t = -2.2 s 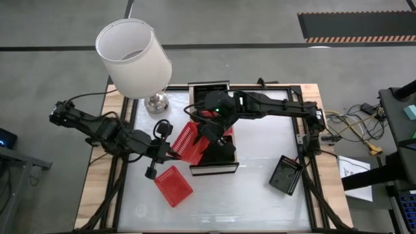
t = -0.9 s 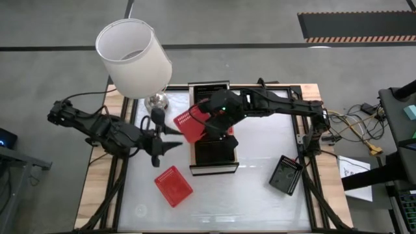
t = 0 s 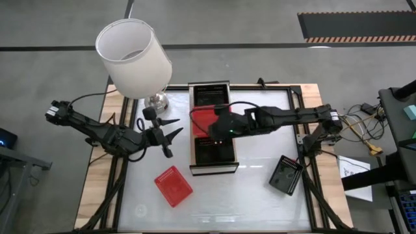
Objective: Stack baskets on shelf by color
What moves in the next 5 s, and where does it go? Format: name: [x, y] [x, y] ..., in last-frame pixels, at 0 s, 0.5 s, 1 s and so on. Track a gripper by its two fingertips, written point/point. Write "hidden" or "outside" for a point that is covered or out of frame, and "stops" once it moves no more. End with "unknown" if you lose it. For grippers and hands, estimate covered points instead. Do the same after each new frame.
robot's left gripper: [180, 120]/[183, 127] [180, 122]/[183, 129] [180, 122]/[183, 129] [180, 122]/[183, 129] [180, 122]/[183, 129] [180, 123]/[183, 130] [182, 128]/[184, 135] stops
robot's right gripper: [208, 132]/[208, 132] [209, 130]/[209, 130] [208, 130]/[208, 130] [207, 130]/[207, 130] [207, 132]/[207, 129] [215, 129]/[215, 124] [241, 129]/[241, 129] [266, 148]/[266, 148] [273, 171]/[279, 169] [272, 175]/[282, 172] [270, 178]/[278, 175]

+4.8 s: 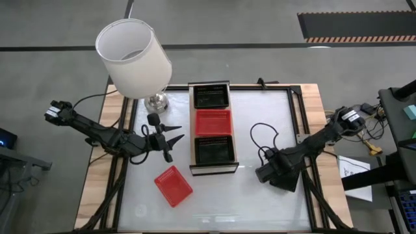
black plastic basket: [286, 174] [287, 175] [280, 168] [269, 145] [249, 142] [230, 140] [221, 141] [218, 142] [216, 146] [214, 150] [214, 150]
robot's left gripper: [182, 127]/[184, 134] [182, 127]/[184, 134] [182, 127]/[184, 134] [182, 127]/[184, 134] [182, 127]/[184, 134] [182, 127]/[184, 134] [182, 127]/[184, 134] [182, 127]/[184, 134] [182, 127]/[184, 134] [183, 134]/[184, 141] [187, 145]/[186, 150]
robot's right gripper: [271, 176]/[280, 173] [270, 179]/[276, 177] [272, 179]/[272, 179] [269, 161]/[269, 161] [254, 151]/[254, 151] [236, 154]/[236, 154] [225, 156]/[225, 156] [224, 156]/[224, 156] [222, 157]/[222, 152] [233, 149]/[233, 148] [244, 139]/[244, 139]

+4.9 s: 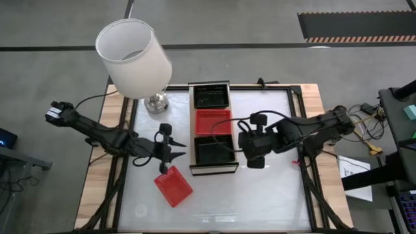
robot's left gripper: [186, 147]/[186, 152] [189, 131]/[189, 132] [190, 125]/[190, 125] [191, 126]/[191, 126] [194, 127]/[194, 127] [195, 127]/[195, 127] [194, 125]/[194, 125] [194, 124]/[194, 124] [193, 124]/[193, 124] [189, 142]/[189, 142] [171, 169]/[171, 169]
robot's right gripper: [244, 142]/[244, 142] [239, 125]/[239, 125] [232, 116]/[232, 116] [229, 114]/[229, 114] [229, 114]/[229, 114] [230, 114]/[230, 114] [231, 114]/[231, 114] [230, 117]/[230, 117] [233, 114]/[233, 114] [243, 126]/[243, 126] [245, 131]/[245, 131]

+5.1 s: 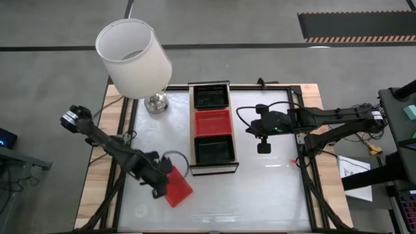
red plastic basket: [174, 186] [174, 186] [174, 186] [174, 188] [175, 191] [179, 186] [192, 149] [204, 125] [211, 121] stops
robot's left gripper: [165, 177]/[165, 177] [160, 178]/[160, 178] [158, 172]/[160, 178] [164, 174]/[166, 180] [165, 177]/[165, 177] [171, 174]/[171, 174] [178, 136]/[178, 136] [188, 120]/[188, 120] [197, 118]/[197, 118] stops
robot's right gripper: [245, 131]/[245, 131] [244, 131]/[244, 131] [245, 132]/[245, 132] [245, 133]/[245, 133] [245, 133]/[245, 133] [245, 133]/[245, 133] [246, 133]/[246, 133] [250, 134]/[250, 134] [255, 135]/[255, 135] stops

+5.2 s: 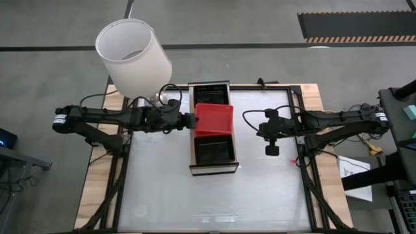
robot's left gripper: [197, 118]/[198, 118] [195, 117]/[197, 118] [191, 115]/[193, 118] [198, 115]/[199, 119] [198, 115]/[199, 119] [188, 116]/[189, 121] [182, 116]/[183, 120] stops
robot's right gripper: [256, 135]/[256, 135] [254, 135]/[254, 135] [244, 130]/[244, 130] [237, 120]/[237, 113] [224, 110]/[224, 102] [217, 109]/[216, 101] [215, 108]/[215, 104] [215, 106]/[215, 106] [214, 103]/[214, 102] [215, 103]/[215, 103] [213, 107]/[213, 107]

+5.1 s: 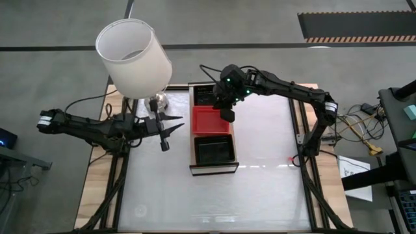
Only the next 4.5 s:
robot's left gripper: [183, 117]/[184, 122] [184, 120]/[185, 124] [187, 127]/[187, 127] [194, 130]/[194, 130] [195, 131]/[195, 131] [186, 136]/[186, 136] [174, 140]/[174, 140] [162, 138]/[162, 138] stops
robot's right gripper: [213, 107]/[213, 107] [215, 108]/[215, 104] [228, 113]/[228, 111] [233, 119]/[233, 118] [230, 118]/[230, 117] [236, 116]/[236, 115] [246, 122]/[246, 121] [259, 127]/[259, 126] [269, 131]/[269, 130] [263, 137]/[263, 135]

